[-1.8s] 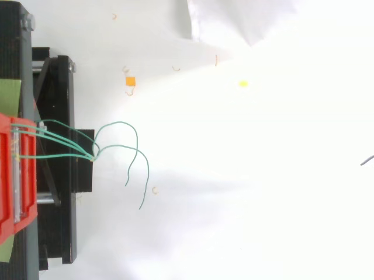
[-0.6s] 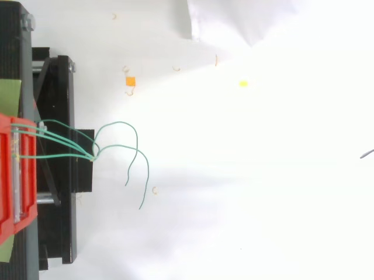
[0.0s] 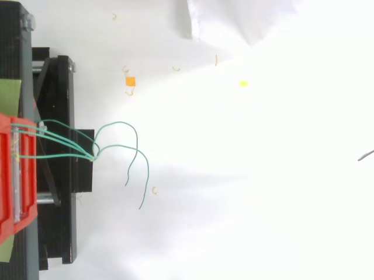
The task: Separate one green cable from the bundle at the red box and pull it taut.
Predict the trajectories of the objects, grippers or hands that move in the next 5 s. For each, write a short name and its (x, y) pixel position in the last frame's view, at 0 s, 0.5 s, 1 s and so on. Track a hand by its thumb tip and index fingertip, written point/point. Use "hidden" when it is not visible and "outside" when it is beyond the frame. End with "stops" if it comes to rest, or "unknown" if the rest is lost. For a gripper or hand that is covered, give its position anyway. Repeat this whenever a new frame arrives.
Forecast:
robot hand: outside (373, 105)/(332, 92) (325, 119)/(260, 110) (276, 133)/(188, 129) (239, 138)/(152, 136) (222, 131)/(138, 131) (205, 121)/(127, 128) (189, 118)/(115, 127) (174, 127)/(101, 133) (163, 137)/(91, 139) (155, 150)/(84, 146)

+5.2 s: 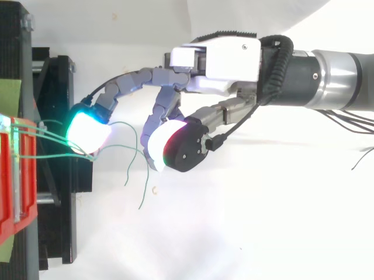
green cable: (92, 157) (91, 160) (91, 162) (92, 161) (93, 161) (93, 160) (95, 160) (99, 161) (103, 163) (106, 165) (112, 166)
green cable bundle: (83, 143) (82, 146) (82, 148) (83, 147) (85, 148) (84, 147) (86, 148) (90, 151) (95, 153) (99, 155) (106, 156)
robot hand: (152, 156)/(81, 149) (143, 171)/(73, 160) (137, 182)/(70, 169) (135, 184)/(70, 174) (133, 189)/(68, 181) (130, 194)/(68, 186) (129, 184)/(71, 188) (129, 170)/(78, 187) (131, 167)/(85, 190) (133, 170)/(90, 194) (142, 170)/(100, 195)

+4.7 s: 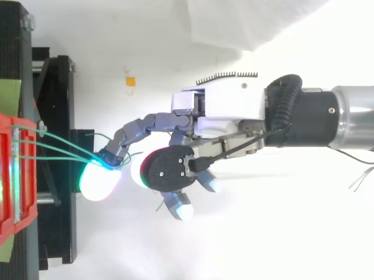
green cable: (108, 166) (116, 166) (124, 166) (131, 166) (137, 165) (144, 165) (146, 158) (146, 148) (146, 135) (145, 111) (145, 102)
green cable bundle: (101, 156) (109, 156) (117, 156) (124, 156) (130, 156) (136, 156) (139, 149) (139, 138) (139, 126) (137, 107) (137, 99)
robot hand: (134, 171)/(92, 196) (148, 168)/(105, 194) (161, 165)/(118, 193) (170, 158)/(130, 193) (172, 143)/(141, 196) (174, 129)/(152, 199) (171, 129)/(156, 194) (164, 138)/(156, 185) (158, 147)/(154, 173) (154, 151)/(144, 150) (154, 153)/(142, 141)

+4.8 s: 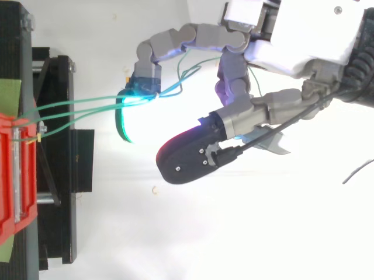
green cable: (145, 102) (146, 102) (147, 101) (147, 101) (147, 103) (147, 103) (147, 104) (143, 93) (144, 92) (144, 87) (143, 82)
green cable bundle: (137, 99) (138, 98) (139, 98) (139, 98) (139, 99) (139, 99) (139, 100) (135, 89) (136, 86) (136, 81) (135, 77)
robot hand: (153, 155)/(141, 141) (155, 150)/(143, 141) (158, 145)/(145, 140) (155, 151)/(146, 141) (151, 141)/(147, 143) (148, 137)/(147, 144) (146, 147)/(146, 144) (144, 125)/(142, 119) (146, 117)/(145, 109) (147, 109)/(149, 95) (151, 100)/(153, 84)

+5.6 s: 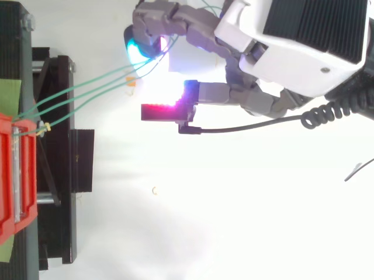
green cable: (139, 78) (129, 65) (126, 59) (129, 68) (122, 51) (127, 59) (138, 86) (149, 112) (150, 117) (155, 123) (158, 145)
green cable bundle: (131, 68) (121, 54) (117, 46) (117, 41) (114, 41) (119, 56) (129, 81) (140, 107) (142, 111) (147, 116) (150, 137)
robot hand: (146, 91)/(147, 71) (131, 80)/(135, 62) (127, 70)/(131, 51) (133, 58)/(140, 37) (131, 42)/(136, 20) (140, 54)/(143, 33) (156, 84)/(158, 66) (173, 113)/(173, 99) (176, 116)/(176, 101) (183, 121)/(182, 106) (189, 149)/(189, 134)

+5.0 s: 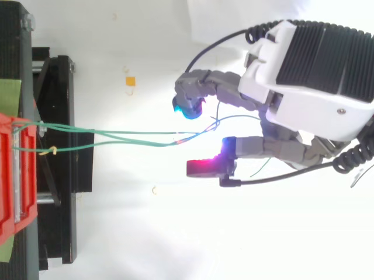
green cable: (158, 145) (159, 161) (158, 174) (158, 177) (158, 176) (160, 177) (158, 179) (156, 186) (154, 193) (153, 199) (152, 204)
green cable bundle: (150, 137) (151, 150) (150, 159) (149, 159) (150, 160) (151, 164) (149, 166) (147, 173) (146, 179) (145, 182) (145, 183)
robot hand: (189, 149)/(189, 134) (190, 167)/(191, 152) (188, 184)/(190, 167) (185, 184)/(188, 167) (184, 184)/(190, 170) (185, 187)/(192, 176) (182, 190)/(187, 176) (181, 200)/(186, 185) (179, 210)/(184, 195) (179, 216)/(185, 198) (179, 222)/(186, 200)

